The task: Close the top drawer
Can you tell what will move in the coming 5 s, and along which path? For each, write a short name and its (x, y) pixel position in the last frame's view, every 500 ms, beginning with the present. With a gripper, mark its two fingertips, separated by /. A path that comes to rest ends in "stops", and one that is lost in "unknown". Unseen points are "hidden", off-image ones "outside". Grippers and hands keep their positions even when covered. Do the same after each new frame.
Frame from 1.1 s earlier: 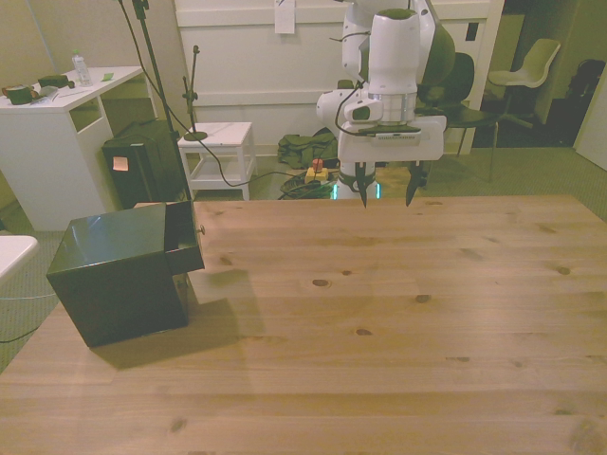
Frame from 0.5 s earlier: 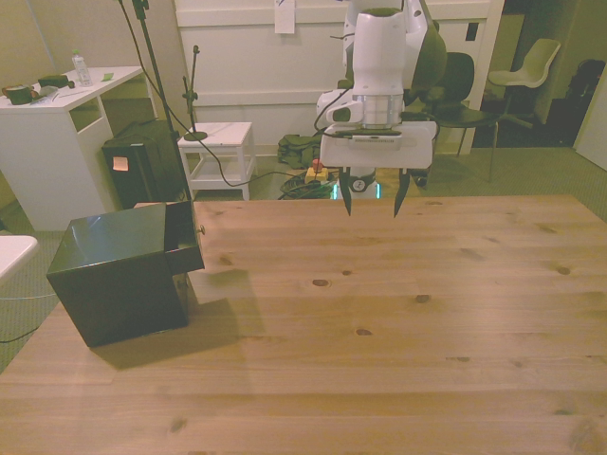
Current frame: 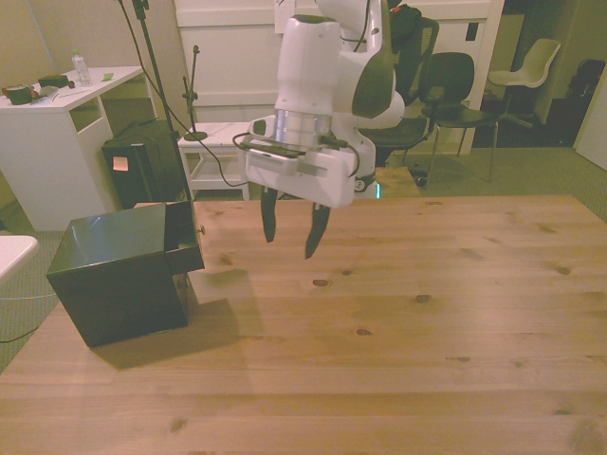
black drawer with small metal knob: (155, 241) (155, 241) (155, 241) (155, 241) (155, 241) (155, 241) (153, 241) (149, 241) (136, 243) (128, 245) (124, 246)
gripper: (268, 238)/(301, 254) (241, 232)/(263, 254) (240, 229)/(254, 245) (232, 225)/(238, 234) (225, 222)/(225, 222) (218, 210)/(218, 210) (205, 206)/(205, 206) (194, 209)/(194, 209) (181, 209)/(181, 209) (172, 209)/(172, 209) (171, 211)/(171, 211)

